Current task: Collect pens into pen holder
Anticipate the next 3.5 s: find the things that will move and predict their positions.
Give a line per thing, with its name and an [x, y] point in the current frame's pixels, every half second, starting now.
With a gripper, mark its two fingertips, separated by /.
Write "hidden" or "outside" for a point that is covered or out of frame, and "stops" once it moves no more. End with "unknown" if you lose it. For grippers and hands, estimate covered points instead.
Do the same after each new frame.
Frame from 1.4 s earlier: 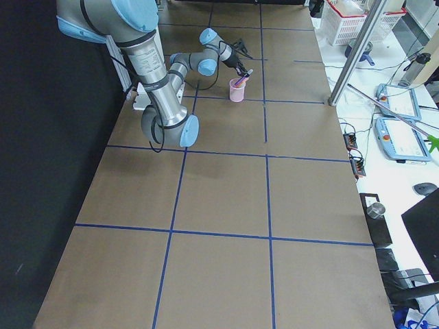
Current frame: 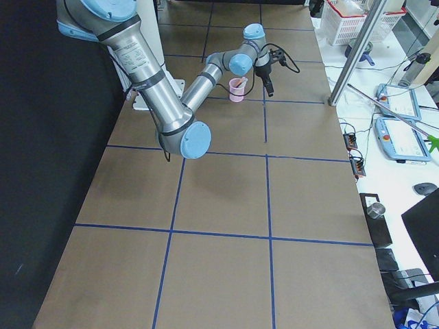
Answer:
robot's left gripper: outside/[246, 3] outside/[238, 2] stops
robot's right gripper: [265, 85]/[271, 96] [275, 104]/[281, 118] [283, 141]/[289, 157] [279, 190]/[287, 211] [255, 217]/[262, 241] [239, 216]/[245, 240] [241, 212]/[247, 236] [240, 213]/[243, 238]

